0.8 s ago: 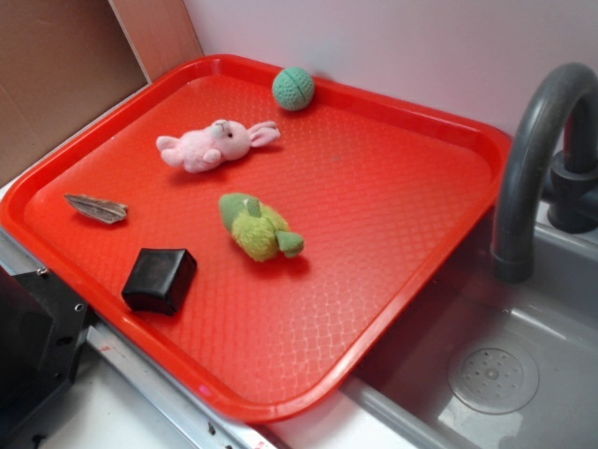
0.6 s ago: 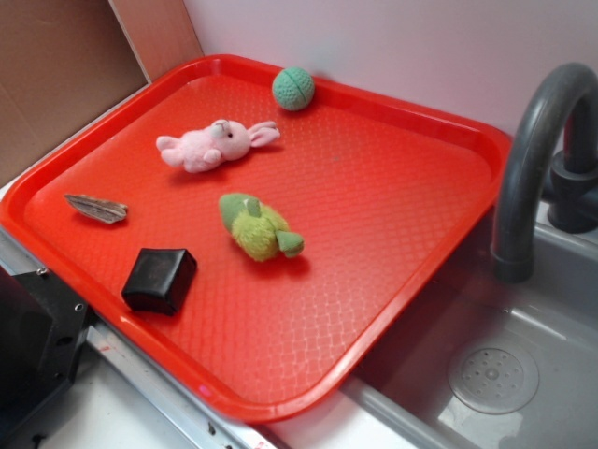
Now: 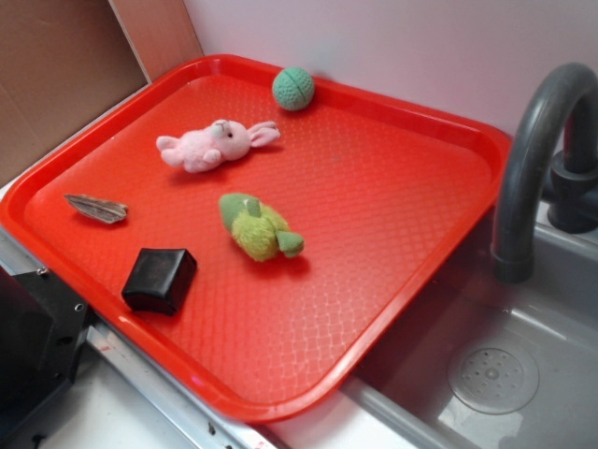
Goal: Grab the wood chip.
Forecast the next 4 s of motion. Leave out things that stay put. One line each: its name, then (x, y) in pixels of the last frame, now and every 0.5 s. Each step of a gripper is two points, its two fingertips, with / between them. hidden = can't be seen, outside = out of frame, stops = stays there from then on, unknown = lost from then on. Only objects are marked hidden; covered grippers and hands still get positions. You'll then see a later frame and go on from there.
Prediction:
brown wood chip: (97, 209) (97, 209) (97, 209) (97, 209) (97, 209) (97, 209) (106, 203) (104, 161) (87, 100)
black robot gripper: outside (0, 145)/(34, 64) (11, 175)/(61, 105) (23, 208)/(82, 148) (41, 234)/(91, 177) (51, 247)/(98, 196) (61, 243)/(102, 202) (67, 208)/(96, 172) (64, 162)/(83, 127)

